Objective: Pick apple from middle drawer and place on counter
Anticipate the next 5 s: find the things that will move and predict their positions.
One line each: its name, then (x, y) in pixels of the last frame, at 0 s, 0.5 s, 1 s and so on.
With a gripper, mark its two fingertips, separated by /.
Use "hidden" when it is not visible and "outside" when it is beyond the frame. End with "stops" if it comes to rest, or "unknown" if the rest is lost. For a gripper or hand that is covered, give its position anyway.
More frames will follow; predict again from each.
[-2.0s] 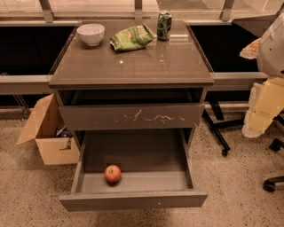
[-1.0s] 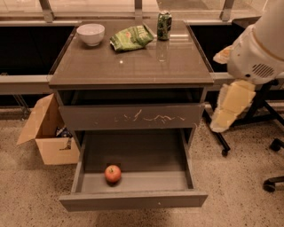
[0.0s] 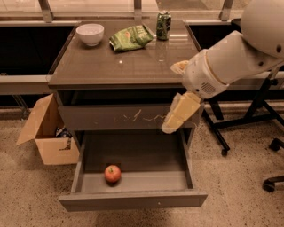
robot gripper: (166, 130)/(172, 68) (157, 138)/(162, 77) (146, 154)/(148, 96) (135, 167)/(136, 112) (125, 175)/(127, 124) (124, 176)/(125, 125) (120, 179)/(121, 131) (116, 182)/(119, 139) (112, 186)/(117, 147) (114, 188)/(118, 149) (119, 189)/(121, 150)

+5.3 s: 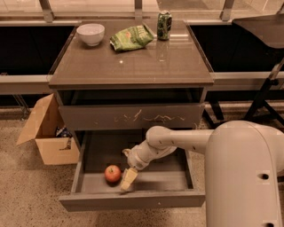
red apple: (113, 174) (113, 174) (113, 174) (113, 174) (112, 172) (111, 169) (111, 169) (113, 170) (114, 164) (119, 154) (126, 142)
robot gripper: (123, 190)/(123, 151) (124, 186)/(125, 148) (121, 184)/(123, 147) (117, 184)/(119, 148) (111, 182)/(113, 157) (110, 179)/(109, 159) (112, 179)/(109, 160) (114, 181)/(111, 160) (115, 176)/(113, 153) (119, 168)/(117, 142) (126, 158)/(125, 129)

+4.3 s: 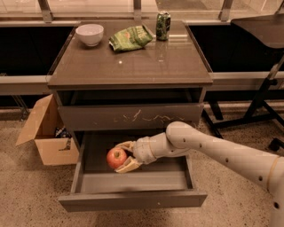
red apple: (117, 158) (124, 146) (128, 141) (133, 133) (146, 113) (160, 86) (165, 77) (167, 69) (168, 59) (169, 53) (167, 52)
robot gripper: (117, 171)/(115, 147) (124, 161)/(123, 133) (127, 156)/(126, 127) (132, 148)/(131, 119) (144, 129)/(145, 99) (158, 102)/(160, 73) (162, 93)/(164, 65) (164, 84)/(166, 57) (164, 72)/(167, 49) (163, 64)/(166, 47) (161, 62)/(164, 47)

